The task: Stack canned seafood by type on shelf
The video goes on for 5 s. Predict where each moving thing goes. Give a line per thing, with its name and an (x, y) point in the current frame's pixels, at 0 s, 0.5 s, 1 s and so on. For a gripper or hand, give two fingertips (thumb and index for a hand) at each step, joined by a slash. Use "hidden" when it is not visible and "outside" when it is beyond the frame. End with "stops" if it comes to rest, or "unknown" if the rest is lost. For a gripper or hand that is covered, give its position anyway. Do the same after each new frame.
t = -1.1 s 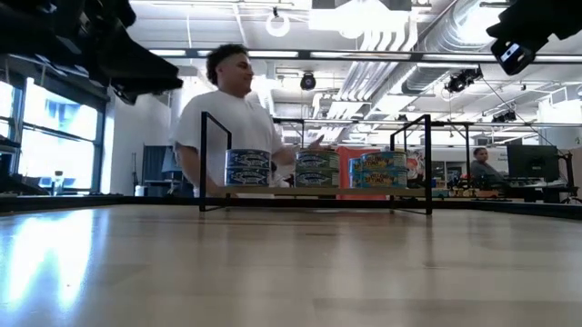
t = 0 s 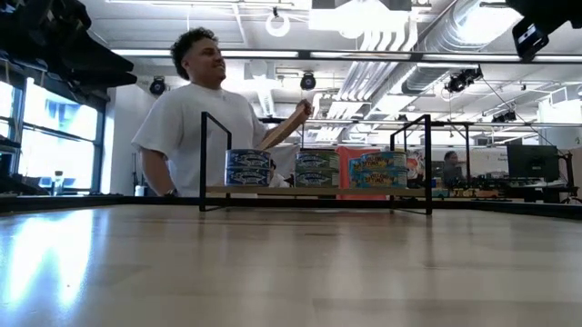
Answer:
long wooden stick: (253, 153) (250, 189) hidden hidden (244, 194) (246, 194) (263, 154) (262, 156) (270, 157) (289, 163) hidden
hand on the right: (304, 104)/(308, 105) (305, 160)/(309, 166) outside (282, 181)/(286, 187) (279, 179)/(283, 185) outside (300, 106)/(305, 111) (306, 112)/(309, 117) (314, 120)/(317, 124) (329, 137)/(331, 142) outside
robot's left gripper: (136, 80)/(133, 71) (139, 105)/(136, 97) (151, 87)/(146, 76) (153, 89)/(148, 79) (152, 88)/(148, 79) (154, 96)/(149, 87) (154, 100)/(150, 92) (155, 98)/(150, 94) (155, 97)/(150, 95) (152, 77)/(148, 72) (154, 82)/(152, 77)
robot's right gripper: outside/(507, 6) (511, 6)/(500, 17) (485, 46)/(476, 55) (456, 69)/(452, 75) (456, 99)/(453, 103) (459, 87)/(455, 92) (461, 79)/(455, 83) (461, 84)/(455, 88) stops

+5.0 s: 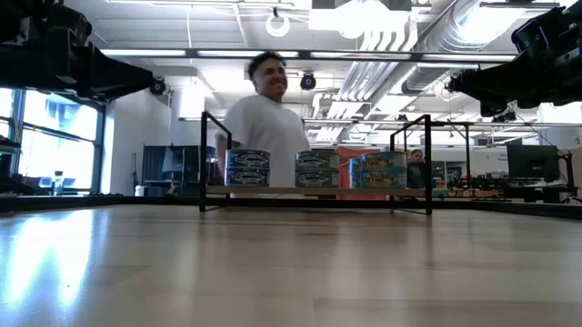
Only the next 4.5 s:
long wooden stick: hidden hidden hidden hidden hidden hidden (406, 98) (405, 82) (354, 66) (327, 63)
hand on the left: outside outside outside outside outside (418, 154)/(422, 156) (401, 91)/(403, 86) (402, 84)/(406, 82) (355, 65)/(359, 62) (326, 62)/(328, 58)

